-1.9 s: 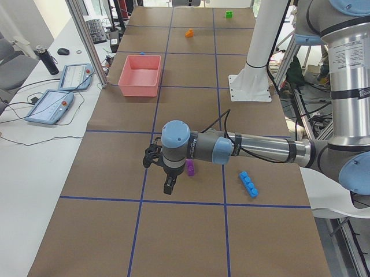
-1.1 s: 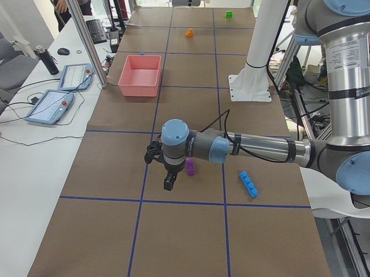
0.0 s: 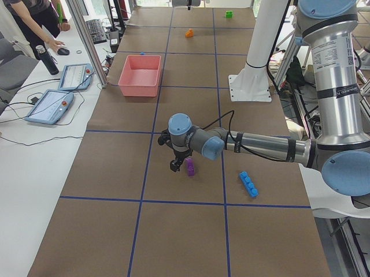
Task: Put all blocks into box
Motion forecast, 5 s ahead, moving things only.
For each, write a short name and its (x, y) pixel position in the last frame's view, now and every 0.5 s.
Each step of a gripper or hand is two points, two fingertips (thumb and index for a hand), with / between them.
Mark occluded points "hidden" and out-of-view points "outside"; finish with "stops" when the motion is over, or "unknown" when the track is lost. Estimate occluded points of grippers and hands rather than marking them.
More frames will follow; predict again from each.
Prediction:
long blue block: (249, 184) (249, 184) (249, 184) (249, 184) (249, 184) (234, 167) (220, 149) (187, 117) (166, 93) (147, 73) (137, 69)
human hand on the left: (58, 49)/(64, 47) (59, 52)/(65, 50) (60, 54)/(66, 54) (66, 44)/(72, 43) (72, 33)/(78, 32) (65, 42)/(71, 41) (58, 50)/(64, 50) (59, 54)/(65, 54) (59, 54)/(65, 54) (62, 52)/(68, 52) (82, 38)/(88, 38)
robot's left gripper: (179, 170)/(191, 156) (204, 175)/(216, 163) (223, 175)/(236, 165) (233, 181)/(247, 172) (241, 187)/(253, 180) (245, 182)/(250, 179) (218, 153)/(222, 150) (184, 121)/(188, 117) (164, 94)/(167, 90) (146, 76)/(148, 73) (134, 72)/(136, 68)
robot's right gripper: (190, 11)/(188, 7) (189, 18)/(189, 15) (189, 20)/(189, 16) (189, 20)/(189, 17) (190, 21)/(189, 17) (188, 21)/(188, 18) (181, 25)/(181, 21) (183, 31)/(182, 27) (188, 34)/(185, 29) (190, 34)/(188, 30) (192, 35)/(190, 32)

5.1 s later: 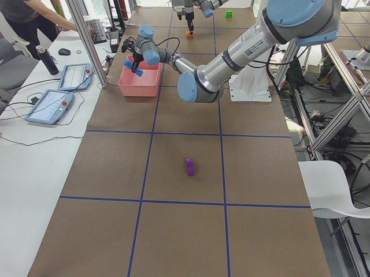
long blue block: (134, 68) (136, 75) (137, 78) (138, 82) stops
purple block: (190, 167) (190, 167) (190, 167) (190, 167) (190, 167) (190, 167) (191, 167) (194, 167) (185, 141) (169, 104) (157, 80)
orange block: (190, 33) (177, 37) (159, 42) (141, 47) (139, 57) (139, 67) (139, 72) stops
human hand on the left: (87, 33)/(93, 34) (80, 39)/(86, 39) (70, 46)/(76, 46) (60, 53)/(66, 53) (58, 54)/(65, 54) (58, 54)/(65, 54) (57, 54)/(63, 54) (56, 53)/(61, 54) (25, 32)/(28, 37) (17, 25)/(18, 30) (27, 20)/(29, 25)
human hand on the right: (61, 28)/(64, 31) (62, 27)/(64, 31) (62, 27)/(64, 31) (62, 27)/(64, 31) (62, 27)/(64, 31) (62, 27)/(64, 31) (62, 27)/(64, 31) (62, 27)/(64, 31) (60, 26)/(62, 30) (47, 12)/(51, 17) outside
robot's left gripper: (134, 72)/(135, 69) (135, 71)/(138, 64) (142, 94)/(149, 84) (155, 118)/(165, 110) (166, 148)/(180, 143) (179, 166)/(194, 162) (184, 169)/(199, 165) (189, 168)/(197, 166) (181, 143)/(187, 141) (165, 106)/(169, 104) (153, 82)/(157, 79)
robot's right gripper: (192, 35)/(191, 33) (189, 35)/(189, 33) (166, 37)/(166, 35) (142, 49)/(144, 47) (134, 61)/(138, 59) (133, 64)/(140, 61) (129, 59)/(138, 56) (128, 51)/(136, 47) (135, 48)/(141, 44) (141, 55)/(146, 49) (140, 58)/(145, 52)

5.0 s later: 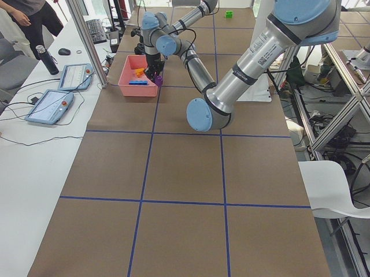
purple block: (157, 80) (149, 77) (140, 74) (138, 77) (136, 81) stops
human hand on the left: (27, 20)/(29, 25) (57, 17)/(60, 21) (87, 13)/(91, 17) (88, 10)/(93, 14) (90, 7)/(95, 10) outside outside outside outside outside outside
robot's left gripper: (153, 82)/(157, 79) (145, 76)/(148, 73) (137, 76)/(140, 73) (136, 77)/(142, 70) (138, 74)/(145, 65) (138, 80)/(145, 71) (144, 95)/(151, 85) (155, 120)/(162, 109) (162, 132)/(169, 121) (167, 134)/(173, 122) (168, 138)/(174, 125)
robot's right gripper: (140, 58)/(145, 52) (140, 60)/(144, 54) (141, 59)/(143, 57) (134, 51)/(136, 49) (129, 50)/(131, 48) (135, 56)/(141, 53) (148, 45)/(153, 42) (169, 31)/(172, 27) (192, 20)/(192, 16) (214, 15)/(213, 10) (225, 15)/(223, 10)

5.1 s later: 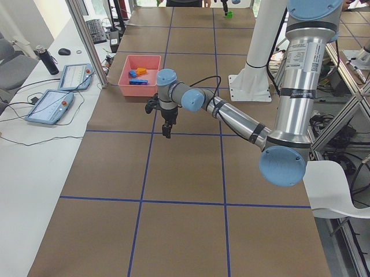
green block: (229, 14) (222, 13) (215, 11) (198, 13) (168, 23) (157, 43) (150, 61) (143, 77) stops
robot's left gripper: (168, 138)/(174, 125) (168, 136)/(174, 123) (168, 136)/(174, 123) (168, 135)/(174, 122) (169, 135)/(174, 122) (168, 135)/(174, 123) (169, 136)/(174, 123) (169, 137)/(174, 125) (168, 147)/(175, 133) (165, 157)/(172, 142) (165, 167)/(171, 149)
robot's right gripper: (227, 15)/(225, 11) (231, 17)/(230, 13) (226, 16)/(226, 15) (199, 12)/(199, 11) (169, 25)/(170, 23) (150, 49)/(151, 47) (143, 66)/(145, 63) (149, 58)/(153, 53) (162, 35)/(165, 31) (178, 18)/(179, 13) (184, 11)/(185, 6)

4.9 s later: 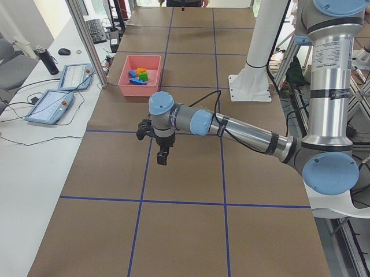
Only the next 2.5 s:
robot's left gripper: (165, 164)/(171, 147) (169, 173)/(174, 155) (169, 179)/(174, 160) stops

